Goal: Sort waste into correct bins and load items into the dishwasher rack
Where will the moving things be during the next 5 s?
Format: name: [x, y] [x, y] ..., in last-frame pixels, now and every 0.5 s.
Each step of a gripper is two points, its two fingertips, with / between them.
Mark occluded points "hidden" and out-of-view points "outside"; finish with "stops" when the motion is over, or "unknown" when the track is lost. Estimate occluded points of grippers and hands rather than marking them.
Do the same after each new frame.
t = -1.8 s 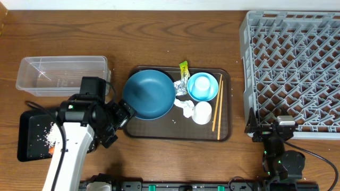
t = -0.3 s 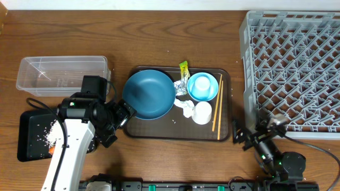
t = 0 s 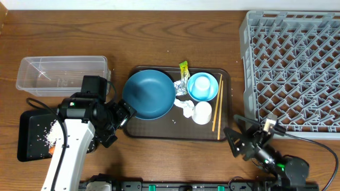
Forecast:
pale pink cup: [202, 113] [202, 113] [202, 113] [202, 113] [202, 113] [202, 112] [231, 87] [276, 70] [316, 63] [305, 76] [308, 78]
right gripper: [226, 130]/[237, 116] [224, 122]/[236, 112] [208, 119]/[207, 105] [198, 118]/[195, 101] [193, 121]/[190, 105] [197, 119]/[193, 105] [228, 97]/[228, 78] [275, 80]/[274, 61] [317, 70]/[314, 53] [312, 68]/[306, 55] [298, 66]/[291, 49]

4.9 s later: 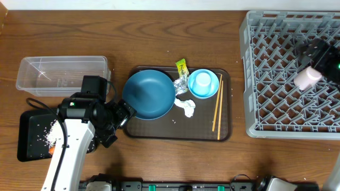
light blue cup: [203, 81] [203, 81] [203, 81] [203, 81] [203, 81] [203, 81] [203, 81] [203, 81] [218, 68] [239, 59] [263, 62]
right gripper: [304, 63]/[297, 46] [273, 79]/[266, 64] [250, 91]/[243, 78] [216, 88]/[214, 69] [199, 81]/[196, 63] [193, 86]/[191, 70] [194, 88]/[191, 72] [196, 88]/[193, 73] [216, 76]/[215, 59] [242, 67]/[240, 49] [267, 65]/[262, 50]

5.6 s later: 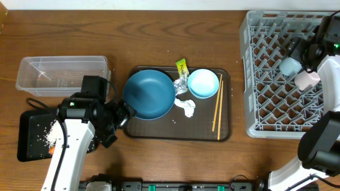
small light blue bowl: [203, 84] [203, 84] [203, 84] [203, 84] [201, 87] [202, 88] [202, 88] [204, 89] [215, 87] [259, 74] [304, 61]
right gripper: [297, 64]/[288, 52] [260, 74]/[253, 61] [223, 85]/[218, 71] [193, 94]/[190, 79] [193, 96]/[189, 82] [193, 95]/[189, 81] [190, 102]/[184, 88] [190, 102]/[185, 91] [190, 102]/[186, 92] outside outside

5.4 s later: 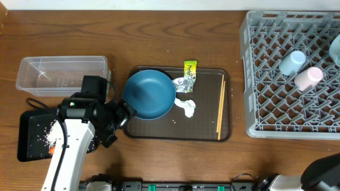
small light blue bowl: [339, 51] [337, 55] [339, 64] [336, 72] [337, 80] [339, 88] [338, 92] stops
right gripper: outside outside outside outside outside outside outside [220, 57]/[215, 41] [180, 79]/[176, 63] [168, 92]/[164, 76] [169, 93]/[166, 81]

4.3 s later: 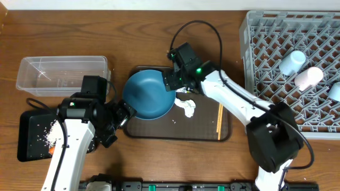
dark blue plate: [149, 94] [149, 94] [149, 92] [182, 44] [290, 15] hidden hidden hidden hidden hidden hidden
right gripper: [167, 90]/[164, 74] [168, 94]/[165, 80] [169, 91]/[167, 84] [206, 50]/[206, 44] [304, 29]/[303, 23] outside outside outside outside [332, 19]/[328, 11] [334, 21]/[324, 13]

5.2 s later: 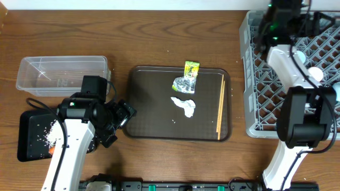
right gripper: [335, 22]/[322, 14] [251, 48]/[245, 33] [215, 63]/[213, 44] [214, 76]/[214, 57] [209, 101]/[210, 83] [210, 110]/[212, 93] [207, 111]/[210, 94] [207, 108]/[210, 93] stops

